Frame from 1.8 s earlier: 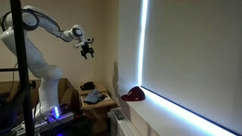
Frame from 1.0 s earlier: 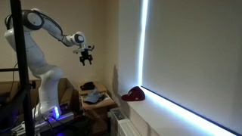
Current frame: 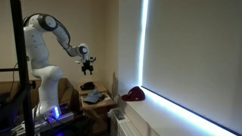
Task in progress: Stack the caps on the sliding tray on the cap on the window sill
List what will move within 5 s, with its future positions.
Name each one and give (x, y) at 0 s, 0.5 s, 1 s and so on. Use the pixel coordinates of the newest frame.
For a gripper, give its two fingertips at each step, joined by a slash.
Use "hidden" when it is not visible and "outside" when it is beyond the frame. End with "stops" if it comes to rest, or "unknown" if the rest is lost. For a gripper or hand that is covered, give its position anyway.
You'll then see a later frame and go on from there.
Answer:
light blue cap: (93, 97) (93, 97) (93, 97) (93, 97) (93, 97) (94, 96) (97, 92) (105, 86) (112, 80) (125, 81) (132, 83)
gripper: (91, 75)/(86, 75) (96, 86)/(91, 85) (97, 88)/(92, 87) (96, 94)/(91, 93) (97, 96)/(93, 96) (96, 95)/(96, 95) (97, 90)/(97, 90) (107, 81)/(107, 80) (115, 77)/(114, 77) (127, 79)/(127, 79) (132, 82)/(132, 82)

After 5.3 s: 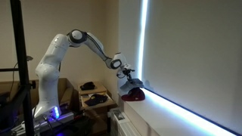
light blue cap: (132, 85) (132, 84) (130, 87) (130, 89) (130, 89) (131, 88) (131, 90) (131, 92) stops
gripper: (132, 83)/(132, 83) (133, 83)/(133, 83) (131, 85)/(131, 85) (130, 88)/(130, 87) (130, 87)/(130, 87) (131, 87)/(131, 87) (129, 91)/(131, 89) (126, 90)/(127, 86) (125, 82)/(124, 80) (124, 82)/(122, 80) (119, 77)/(116, 75)

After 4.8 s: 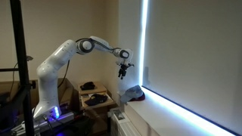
gripper: (122, 80)/(119, 78) (113, 79)/(109, 76) (105, 86)/(100, 83) (100, 87)/(94, 84) (98, 86)/(92, 84) (95, 91)/(89, 89) (92, 93)/(87, 91) (100, 97)/(96, 95) (96, 98)/(93, 95) (95, 99)/(93, 98) (95, 99)/(95, 99)

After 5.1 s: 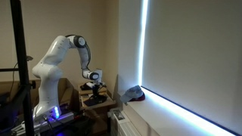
dark navy cap with yellow logo: (96, 100) (96, 100) (96, 100) (96, 100) (96, 100) (98, 99) (102, 93) (110, 83) (115, 81) (128, 81) (130, 86)
gripper: (95, 99)/(95, 98) (97, 96)/(94, 95) (95, 94)/(90, 92) (95, 98)/(90, 97) (93, 98)/(91, 98) (94, 98)/(93, 98) (99, 90)/(99, 90) (106, 80)/(106, 80) (110, 78)/(110, 78) (127, 79)/(127, 79) (129, 85)/(128, 85)

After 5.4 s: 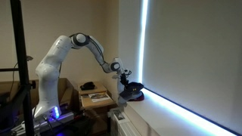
gripper: (127, 88)/(127, 88) (129, 89)/(127, 89) (128, 88)/(126, 86) (125, 90)/(123, 87) (118, 95)/(116, 92) (115, 97)/(113, 94) (108, 100)/(106, 98) (110, 100)/(108, 97) (116, 97)/(115, 94) (115, 97)/(114, 95) (115, 101)/(115, 99)

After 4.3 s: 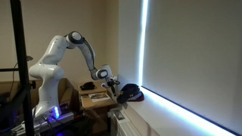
gripper: (116, 96)/(115, 94) (115, 100)/(114, 98) (115, 101)/(115, 99) (114, 103)/(114, 101) (114, 103)/(115, 101) (118, 100)/(120, 98) (114, 102)/(116, 99) (105, 107)/(106, 105) (105, 109)/(105, 106) (102, 111)/(102, 109) (96, 108)/(95, 105)

